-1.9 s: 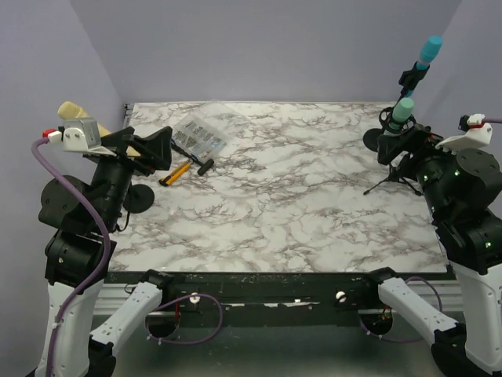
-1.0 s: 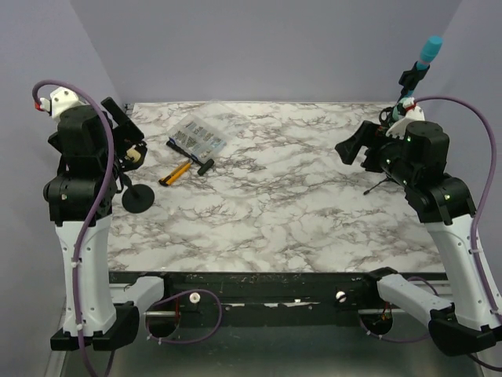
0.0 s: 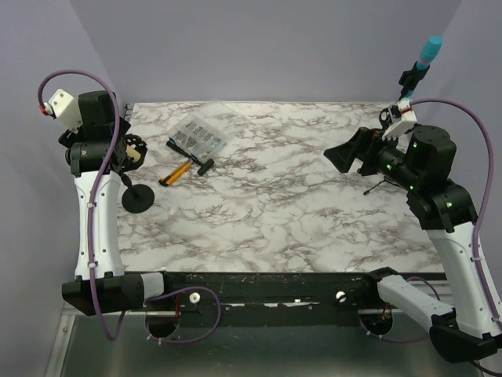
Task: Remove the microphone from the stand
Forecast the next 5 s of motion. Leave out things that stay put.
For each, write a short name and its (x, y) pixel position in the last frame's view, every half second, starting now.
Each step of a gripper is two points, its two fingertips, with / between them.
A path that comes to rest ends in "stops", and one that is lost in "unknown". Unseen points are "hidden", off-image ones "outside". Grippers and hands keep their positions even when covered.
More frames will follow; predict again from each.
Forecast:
cream yellow microphone: (100, 131) (100, 131) (87, 124) (81, 114) (138, 109) (210, 137) (259, 178) (277, 177) (255, 155) (258, 162) (252, 164)
robot's left gripper: (94, 147)/(111, 126) (96, 139)/(103, 130) (80, 127)/(89, 118) (57, 117)/(69, 107) (142, 102)/(155, 100) (246, 143)/(256, 144) (275, 184)/(284, 185) (280, 176)/(288, 175) (252, 154)/(260, 151) (248, 160)/(259, 156) (241, 160)/(259, 155)
robot's right gripper: (326, 151)/(350, 150) (326, 152)/(350, 151) (323, 150)/(347, 149) (319, 148)/(343, 148) (317, 146)/(341, 147) (318, 148)/(341, 150) (313, 172)/(336, 175) (308, 185)/(331, 191) (308, 186)/(331, 192) (306, 187)/(329, 194) (299, 187)/(321, 194)

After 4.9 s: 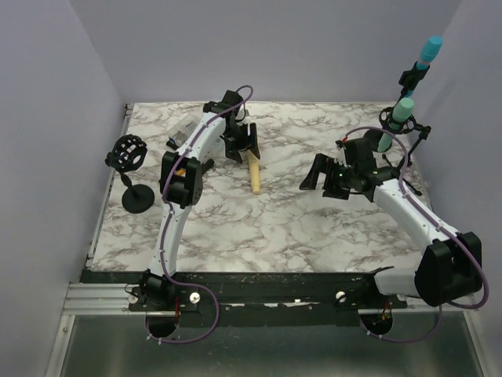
black round-base stand with shock mount: (132, 174) (132, 174) (132, 174) (132, 174) (132, 174) (132, 174) (132, 174) (154, 185) (188, 201) (224, 223) (217, 231)
robot's left gripper: (242, 161)/(258, 157) (237, 143)/(261, 140) (212, 161)/(239, 164) (127, 164)/(162, 151) (95, 173)/(122, 151) (107, 164)/(124, 145) (113, 167)/(121, 157) (111, 174)/(118, 167) (156, 164)/(165, 163) (203, 162)/(204, 163) (229, 206)/(251, 201)
robot's right gripper: (301, 186)/(323, 194) (286, 192)/(307, 197) (272, 195)/(292, 199) (260, 198)/(279, 202) (260, 196)/(280, 200) (262, 197)/(282, 201) (262, 197)/(282, 202) (262, 197)/(283, 202) (264, 199)/(286, 203) (269, 197)/(290, 198) (269, 201)/(290, 203)

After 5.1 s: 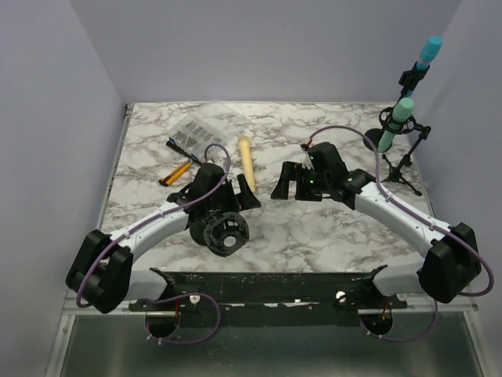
black round-base stand with shock mount: (220, 232) (212, 217) (208, 211) (208, 211) (208, 211) (207, 211) (228, 198) (245, 192) (237, 201) (233, 207) (233, 207)
robot's left gripper: (239, 210)/(260, 203) (260, 175)/(277, 168) (245, 152)/(261, 144) (219, 126)/(239, 122) (197, 151)/(221, 154) (189, 155)/(215, 160) (186, 153)/(212, 159) (199, 158)/(222, 159) (199, 175)/(220, 172) (197, 172)/(219, 170) (194, 167)/(217, 167)
robot's right gripper: (273, 195)/(295, 197) (259, 200)/(275, 203) (223, 215)/(236, 226) (219, 213)/(231, 205) (213, 210)/(219, 194) (202, 203)/(204, 193) (230, 184)/(231, 183) (250, 178)/(252, 178) (239, 190)/(256, 184) (247, 207)/(272, 194) (249, 188)/(272, 182)

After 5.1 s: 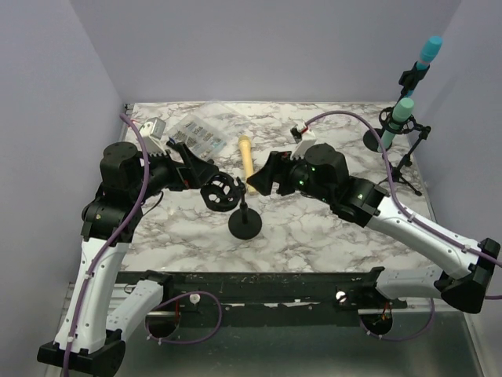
robot's left gripper: (195, 167)/(218, 167) (197, 168)/(219, 169) (198, 170)/(220, 171) (198, 169)/(220, 171) (199, 169)/(221, 171) (199, 169)/(221, 170) (199, 167)/(222, 168) (206, 174)/(228, 177) (203, 177)/(223, 183) (210, 181)/(223, 187) (214, 187)/(219, 189)
robot's right gripper: (248, 180)/(267, 176) (238, 187)/(246, 185) (237, 183)/(246, 180) (236, 183)/(245, 180) (236, 182)/(243, 180) (237, 180)/(244, 179) (240, 194)/(246, 193) (239, 194)/(251, 192) (244, 193)/(263, 189) (257, 193)/(278, 189) (262, 198)/(282, 193)

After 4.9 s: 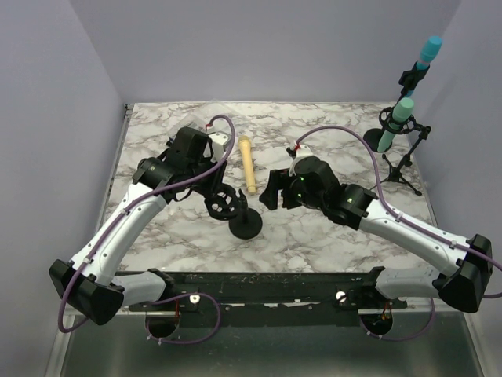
black round-base stand with shock mount: (234, 212) (223, 205) (177, 193) (142, 192) (127, 196) (119, 200) (118, 200) hidden (118, 200) stops
robot's left gripper: (214, 185)/(221, 189) (203, 184)/(208, 186) (153, 177)/(158, 177) (107, 189)/(112, 186) (96, 196)/(99, 192) (80, 204)/(99, 179) (99, 160)/(129, 140) (203, 133)/(231, 140) (241, 159)/(261, 176) (244, 160)/(264, 183) (244, 161)/(264, 184)
robot's right gripper: (261, 197)/(281, 192) (264, 198)/(284, 194) (269, 200)/(291, 195) (270, 194)/(293, 188) (273, 190)/(296, 184) (277, 191)/(301, 184) (291, 175)/(319, 172) (350, 132)/(382, 141) (399, 123)/(424, 145) (426, 120)/(444, 145) (422, 139)/(437, 159)

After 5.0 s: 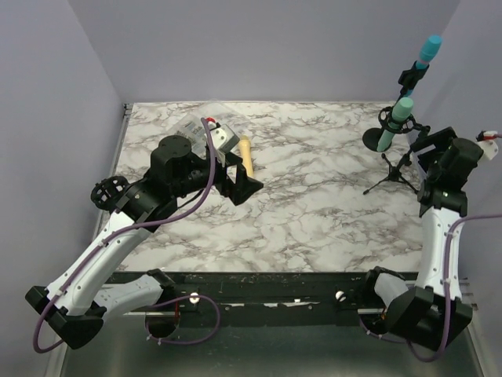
mint green microphone: (395, 124) (395, 124) (395, 124) (394, 123) (375, 122) (325, 139) (325, 144) (327, 151) (328, 153) (330, 150) (337, 129)
black tripod stand with shock mount: (400, 153) (400, 153) (400, 153) (399, 152) (381, 151) (337, 164) (337, 169) (337, 176) stops
robot's left gripper: (244, 161)/(264, 184) (248, 165)/(266, 191) (247, 164)/(266, 190) (249, 165)/(267, 189) (249, 164)/(268, 188) (250, 165)/(269, 188) (259, 160)/(280, 178) (304, 125)/(328, 142) (324, 124)/(347, 140) (335, 128)/(344, 135) (342, 112)/(353, 122)
robot's right gripper: (422, 138)/(437, 158) (402, 154)/(418, 165) (404, 144)/(422, 152) (402, 145)/(411, 148) (385, 141)/(389, 142) (339, 153)/(343, 152) (336, 157)/(339, 157) (337, 161)/(341, 160) (340, 160)/(343, 160) stops

